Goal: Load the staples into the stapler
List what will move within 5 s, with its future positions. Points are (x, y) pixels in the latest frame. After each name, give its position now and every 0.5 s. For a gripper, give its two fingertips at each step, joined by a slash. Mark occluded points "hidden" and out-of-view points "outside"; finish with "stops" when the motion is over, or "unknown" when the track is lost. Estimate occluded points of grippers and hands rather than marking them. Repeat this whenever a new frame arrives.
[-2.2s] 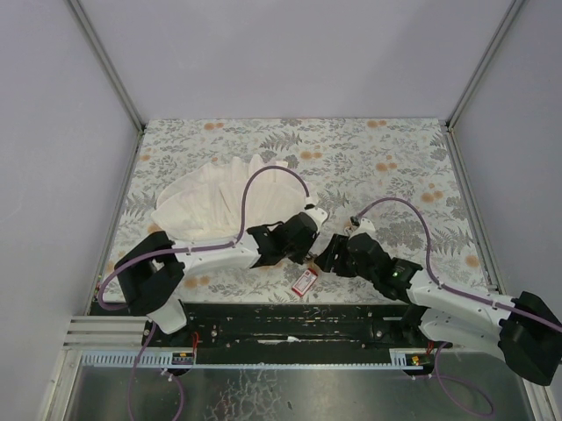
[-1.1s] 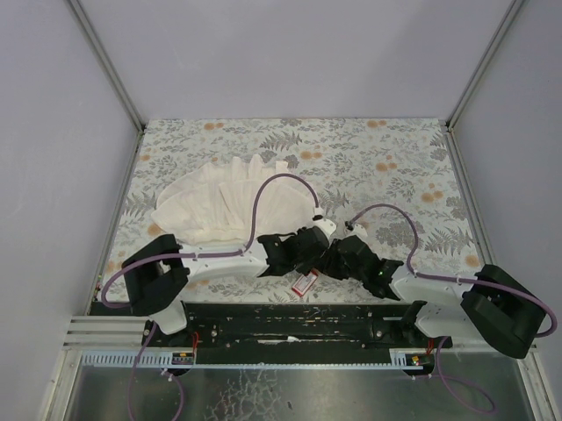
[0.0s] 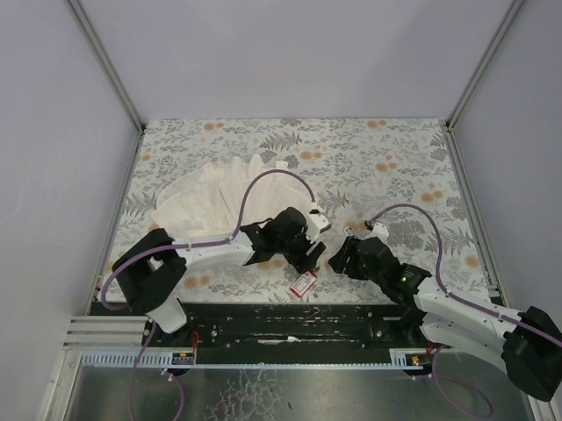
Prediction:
small beige stapler: (312, 262) hidden hidden (311, 261) (311, 261) (311, 261) (315, 263) (325, 264) (322, 263) stops
robot's left gripper: (304, 249)/(316, 265) (310, 252)/(317, 264) (311, 252)/(318, 262) (299, 255)/(310, 268) (296, 253)/(308, 267) (299, 262)/(303, 268) (307, 266)/(310, 270) (316, 268)/(320, 273) stops
robot's right gripper: (330, 260)/(345, 264) (333, 258)/(349, 263) (333, 259)/(349, 263) (333, 255)/(352, 260) (334, 252)/(354, 258) (333, 252)/(355, 258) (332, 238)/(354, 247) (326, 241)/(346, 252) (314, 249)/(330, 258) stops

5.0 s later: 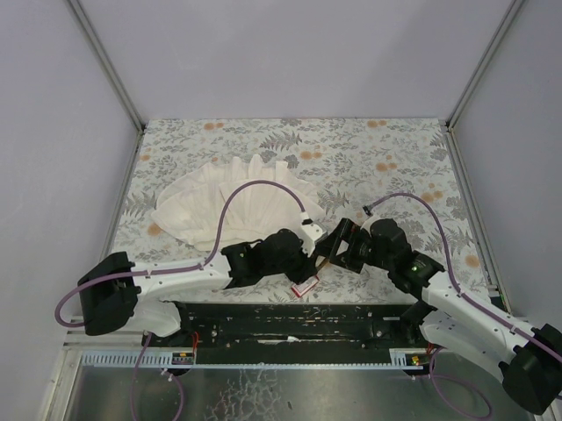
small beige stapler: (321, 261) (315, 261) (315, 257) (314, 257) (309, 256) (299, 254) hidden hidden hidden hidden (276, 268)
robot's left gripper: (313, 267)/(317, 271) (309, 272)/(312, 276) (310, 268)/(313, 272) (309, 264)/(312, 268) (309, 265)/(312, 269) (283, 267)/(288, 269) (269, 273)/(277, 276) (261, 264)/(284, 272) stops
robot's right gripper: (312, 249)/(329, 259) (321, 236)/(339, 244) (313, 239)/(330, 248) (309, 250)/(314, 252) (309, 237)/(329, 244) (334, 233)/(362, 240) (349, 237)/(376, 246) (351, 242)/(370, 248) (351, 247)/(366, 251) (350, 243)/(367, 247) (351, 241)/(360, 242)

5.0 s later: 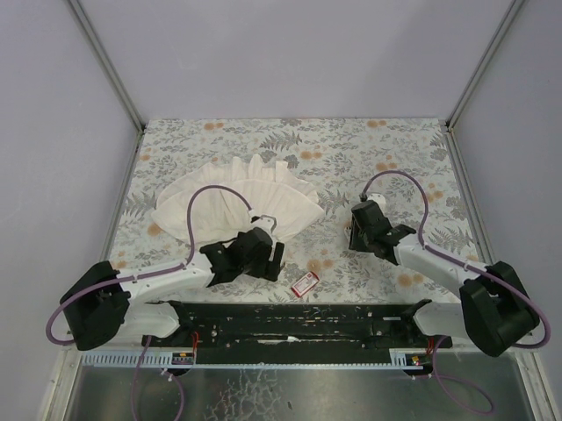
slim white stapler: (351, 234) (326, 244) (313, 247) (310, 255) (309, 258) (308, 257) (311, 247) (307, 248) (300, 247) (305, 240) hidden
robot's left gripper: (257, 263)/(280, 271) (280, 247)/(298, 263) (287, 234)/(304, 251) (296, 243)/(307, 263) (303, 260)/(305, 265) (300, 261)/(302, 265) (299, 255)/(301, 260) (299, 256)/(302, 260) (297, 249)/(300, 253) (303, 241)/(307, 245) (308, 230)/(312, 235)
robot's right gripper: (352, 241)/(360, 242) (331, 248)/(338, 246) (317, 250)/(321, 245) (317, 259)/(319, 254) (318, 262)/(319, 256) (316, 240)/(334, 229) (328, 228)/(351, 229) (299, 243)/(318, 239) (303, 230)/(321, 235) (299, 224)/(308, 238) (298, 227)/(300, 232)

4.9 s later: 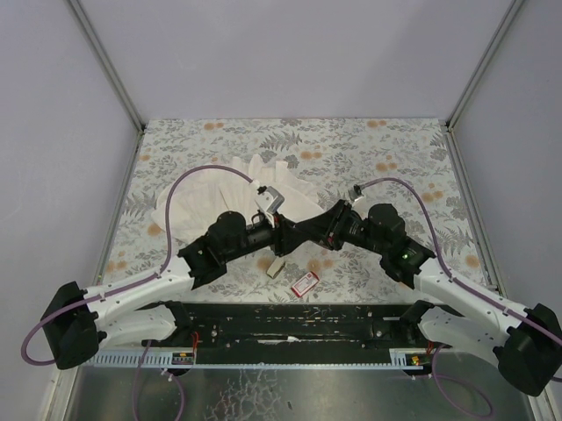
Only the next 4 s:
slim white stapler: hidden (310, 236) (311, 238) (310, 239) (310, 239) (317, 234) hidden hidden (336, 258)
robot's left gripper: (308, 231)/(312, 236) (294, 227)/(311, 248) (285, 229)/(301, 242) (300, 237)/(306, 244) (304, 240)/(308, 244) (290, 234)/(304, 252) (253, 228)/(279, 232) (226, 229)/(251, 223) (182, 213)/(206, 200)
robot's right gripper: (297, 228)/(299, 232) (302, 229)/(304, 235) (304, 231)/(308, 236) (302, 231)/(306, 236) (301, 230)/(306, 237) (309, 229)/(312, 233) (324, 254)/(332, 257) (325, 265)/(344, 268) (343, 232)/(370, 238)

